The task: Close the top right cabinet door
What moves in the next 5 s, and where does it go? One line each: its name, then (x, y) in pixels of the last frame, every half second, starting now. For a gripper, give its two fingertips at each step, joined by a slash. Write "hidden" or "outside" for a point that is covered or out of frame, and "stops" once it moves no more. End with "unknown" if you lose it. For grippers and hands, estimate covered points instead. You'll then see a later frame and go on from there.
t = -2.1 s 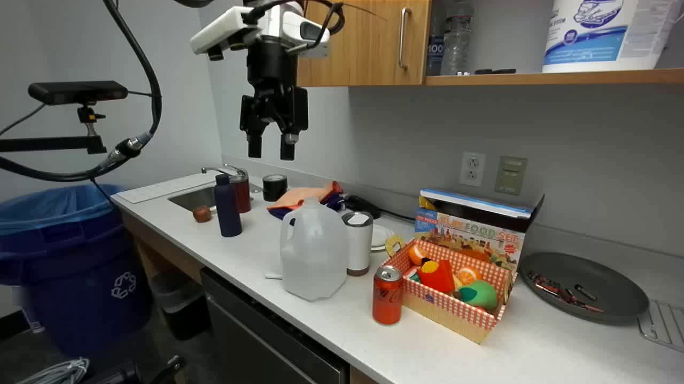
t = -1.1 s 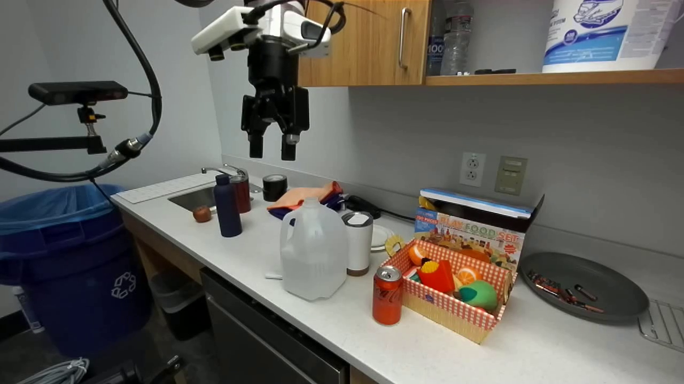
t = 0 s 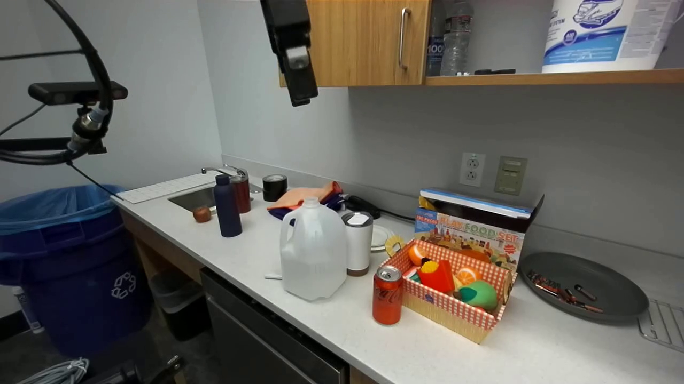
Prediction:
black robot gripper: (300, 105)/(306, 97) (313, 100)/(310, 95) (356, 83)/(339, 75) outside outside outside outside outside outside outside outside

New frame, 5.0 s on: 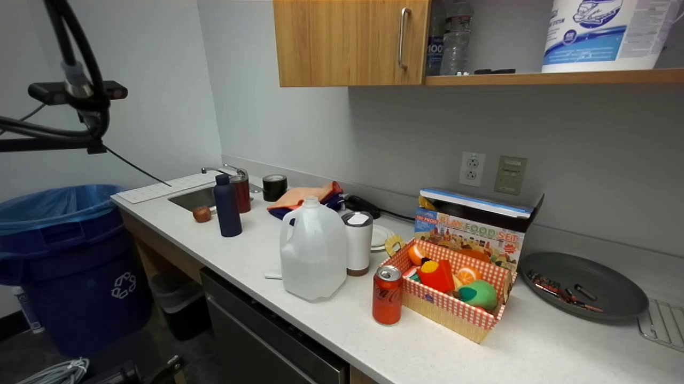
wooden cabinet door: hidden (650, 43) (653, 43) (619, 42) (569, 42) (554, 42) (549, 42) (546, 42) stops

